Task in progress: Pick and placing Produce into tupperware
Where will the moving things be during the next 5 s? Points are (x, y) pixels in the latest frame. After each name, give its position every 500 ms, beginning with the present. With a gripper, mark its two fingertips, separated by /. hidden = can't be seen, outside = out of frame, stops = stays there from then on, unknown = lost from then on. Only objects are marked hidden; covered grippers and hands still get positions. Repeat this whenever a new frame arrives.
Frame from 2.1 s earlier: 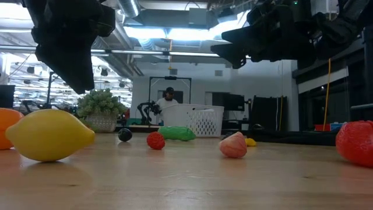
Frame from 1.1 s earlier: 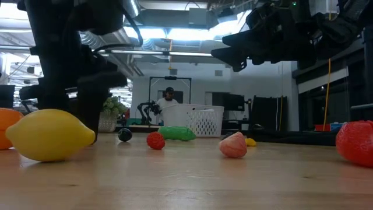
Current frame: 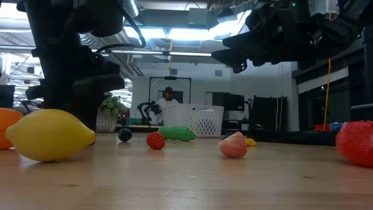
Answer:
small red toy fruit: hidden hidden hidden (135, 29) (138, 40) (147, 48) (174, 64) (181, 70) (183, 73) (184, 76) (189, 97)
robot's left gripper: (81, 140)/(90, 142) (92, 129)/(99, 131) (120, 64)/(125, 62) (138, 38)/(138, 33) (145, 45)/(141, 39) (154, 51)/(152, 47) (177, 69)/(178, 66) (192, 78)/(193, 75) (185, 82)/(186, 79) (184, 82)/(185, 80) (188, 105)/(190, 104)
robot's right gripper: (222, 44)/(211, 55) (222, 45)/(212, 56) (233, 36)/(219, 49) (242, 31)/(227, 44) (240, 36)/(227, 46) (239, 36)/(226, 46) (238, 37)/(226, 47) (244, 53)/(231, 64) (246, 58)/(233, 69) stops

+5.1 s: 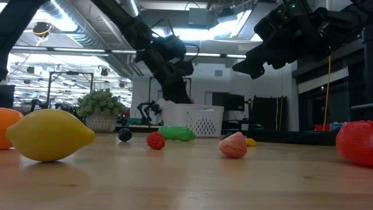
robot's left gripper: (189, 108)/(191, 107) (185, 117)/(187, 116) (186, 117)/(187, 116) (192, 87)/(193, 85) (182, 60)/(182, 57) (146, 33)/(142, 28) (132, 34)/(126, 29) (131, 37)/(126, 33) (130, 37)/(126, 34) stops
robot's right gripper: (246, 57)/(233, 69) (246, 57)/(233, 69) (246, 57)/(233, 69) (246, 57)/(233, 69) (253, 49)/(236, 63) (265, 55)/(249, 69) (274, 70)/(257, 83) (261, 73)/(245, 85) (257, 80)/(244, 88) (266, 128)/(251, 128) (264, 151)/(249, 148)

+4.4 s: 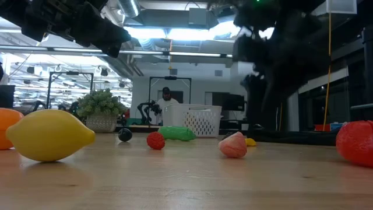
slender yellow toy produce: (241, 142) (241, 142) (241, 142) (241, 142) (243, 143) (242, 117) (228, 60) (221, 59) (218, 68) (209, 74) (200, 79)
robot's left gripper: (129, 36)/(127, 35) (128, 36)/(128, 36) (129, 37)/(127, 35) (130, 38)/(126, 34) (131, 38)/(125, 33) (132, 39)/(124, 33) (131, 41)/(124, 35) (132, 46)/(128, 43) (132, 46)/(130, 44) stops
robot's right gripper: (264, 118)/(250, 120) (265, 150)/(250, 146) (258, 150)/(245, 146) (253, 149)/(247, 147) (252, 149)/(250, 148) (248, 118)/(248, 118) (227, 58)/(227, 58) (219, 64)/(219, 64) (219, 72)/(219, 72) (203, 79)/(203, 79) (199, 87)/(199, 87)

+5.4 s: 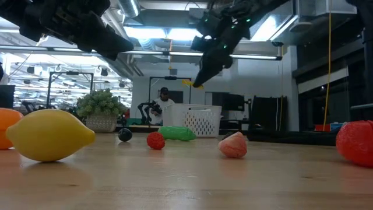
slender yellow toy produce: (193, 84) (189, 94) hidden hidden hidden hidden hidden hidden hidden hidden hidden
robot's right gripper: (195, 86)/(195, 86) (192, 96)/(192, 96) (193, 110)/(193, 110) (191, 109)/(191, 109) (191, 108)/(191, 108) (190, 113)/(190, 114) (189, 113)/(189, 114) (194, 108)/(192, 110) (205, 75)/(203, 78) (222, 78)/(218, 82) (238, 98)/(233, 100)

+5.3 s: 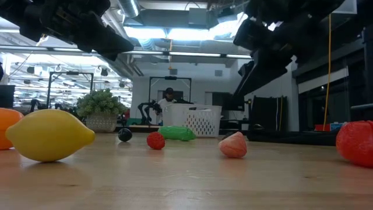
small dark toy produce: (230, 138) (230, 138) (230, 138) (230, 138) (230, 138) (230, 138) (230, 138) (226, 136) (208, 92) (198, 71) (203, 74)
robot's left gripper: (132, 47)/(130, 46) (131, 47)/(130, 46) (131, 48)/(130, 47) (130, 52)/(128, 50) (130, 54)/(126, 51) (130, 54)/(126, 51) (129, 53)/(127, 52) (129, 53)/(128, 52) (129, 52)/(128, 52) (130, 53)/(127, 51) (134, 57)/(131, 54)
robot's right gripper: (241, 94)/(236, 97) (245, 90)/(238, 94) (237, 107)/(232, 109) (233, 127)/(229, 126) (230, 139)/(227, 137) (231, 148)/(228, 145) (229, 146)/(226, 145) (227, 145)/(226, 144) (203, 90)/(203, 92) (192, 69)/(192, 72) (196, 78)/(199, 79)

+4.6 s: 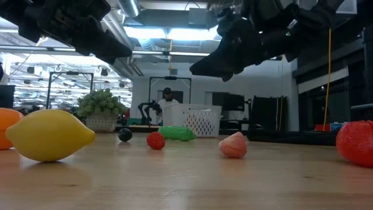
small dark toy produce: (197, 69) (204, 75) (210, 80) (209, 81) (203, 84) (197, 87) (192, 88) (190, 89) hidden hidden hidden
robot's left gripper: (130, 53)/(127, 51) (135, 57)/(132, 55) (134, 58)/(132, 56) (134, 57)/(133, 57) (133, 57)/(133, 57) (133, 59)/(132, 58) (134, 59)/(132, 58) (134, 60)/(131, 58) (132, 63)/(130, 62) stops
robot's right gripper: (193, 70)/(192, 73) (200, 79)/(203, 79) (204, 84)/(208, 84) (204, 82)/(208, 83) (192, 84)/(195, 84) (193, 88)/(194, 88) (193, 94)/(193, 94) (188, 91)/(188, 92) (186, 111)/(187, 111) (187, 110)/(188, 111) (185, 108)/(187, 109)

